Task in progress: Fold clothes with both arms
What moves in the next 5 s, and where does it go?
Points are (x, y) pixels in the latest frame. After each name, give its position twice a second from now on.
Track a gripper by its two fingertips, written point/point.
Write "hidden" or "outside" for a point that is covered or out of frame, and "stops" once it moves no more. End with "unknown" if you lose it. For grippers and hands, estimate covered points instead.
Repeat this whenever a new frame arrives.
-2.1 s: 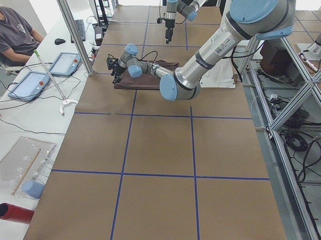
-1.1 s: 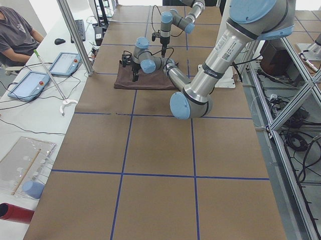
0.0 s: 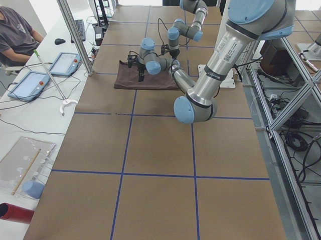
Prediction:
robot's right gripper: (175, 67)/(175, 59) (175, 66)/(175, 58) (174, 65)/(174, 57) (173, 64)/(173, 56) (171, 61)/(171, 53) (169, 58)/(169, 50) (166, 58)/(165, 51) (171, 62)/(169, 54) (174, 64)/(172, 56) (173, 64)/(171, 56) (172, 63)/(170, 55)

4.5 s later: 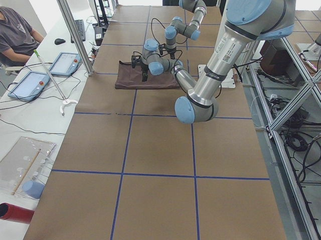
robot's left gripper: (143, 81)/(143, 71) (143, 81)/(143, 71) (143, 80)/(143, 70) (144, 80)/(144, 70) (159, 82)/(156, 73) (180, 84)/(175, 76) (183, 86)/(177, 78) (180, 89)/(174, 82) (179, 89)/(175, 83) (177, 86)/(177, 86) (177, 83)/(177, 83)
robot's right gripper: (173, 64)/(171, 56) (172, 62)/(170, 55) (170, 59)/(169, 51) (165, 53)/(164, 45) (165, 47)/(164, 40) (166, 46)/(165, 40) (166, 46)/(165, 41) (166, 46)/(165, 41) (166, 46)/(165, 41) (166, 46)/(165, 41) (167, 48)/(168, 43)

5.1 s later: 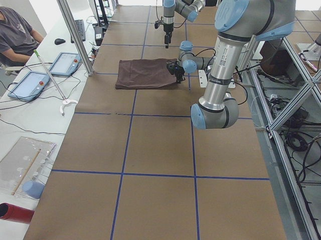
robot's right gripper: (167, 48)/(169, 44) (172, 59)/(178, 55) (172, 64)/(179, 60) (172, 65)/(179, 61) (173, 65)/(180, 61) (173, 66)/(180, 61) (173, 66)/(180, 62) (174, 66)/(180, 63) (176, 65)/(177, 65) (176, 65)/(177, 65) (174, 66)/(179, 63)

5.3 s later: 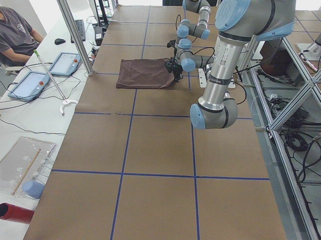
robot's left gripper: (175, 81)/(175, 81) (175, 81)/(175, 81) (175, 81)/(175, 81) (175, 81)/(175, 81) (175, 81)/(175, 80) (178, 77)/(178, 77) (190, 71)/(190, 71) (187, 67)/(187, 67) (163, 70)/(163, 70) (144, 76)/(143, 75) (126, 86)/(124, 77)
robot's right gripper: (173, 67)/(180, 63) (173, 68)/(180, 63) (174, 68)/(180, 64) (175, 68)/(178, 66) (176, 67)/(176, 67) (177, 64)/(178, 64) (185, 60)/(185, 60) (179, 58)/(179, 58) (159, 58)/(159, 57) (141, 61)/(143, 61) (129, 59)/(135, 55)

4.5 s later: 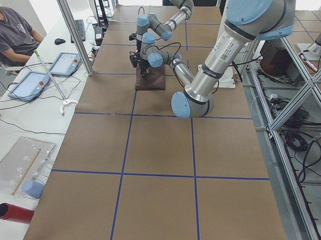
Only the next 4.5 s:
robot's left gripper: (143, 76)/(143, 75) (126, 86)/(124, 77) (129, 86)/(129, 76) (112, 106)/(119, 96) (105, 142)/(117, 131) (112, 172)/(124, 158) (117, 177)/(127, 161) (126, 169)/(134, 152) stops
robot's right gripper: (141, 61)/(142, 61) (129, 59)/(135, 55) (132, 50)/(137, 45) (138, 26)/(139, 21) (154, 11)/(154, 7) (158, 8)/(159, 4) (160, 5)/(160, 2) (162, 4)/(163, 1) stops

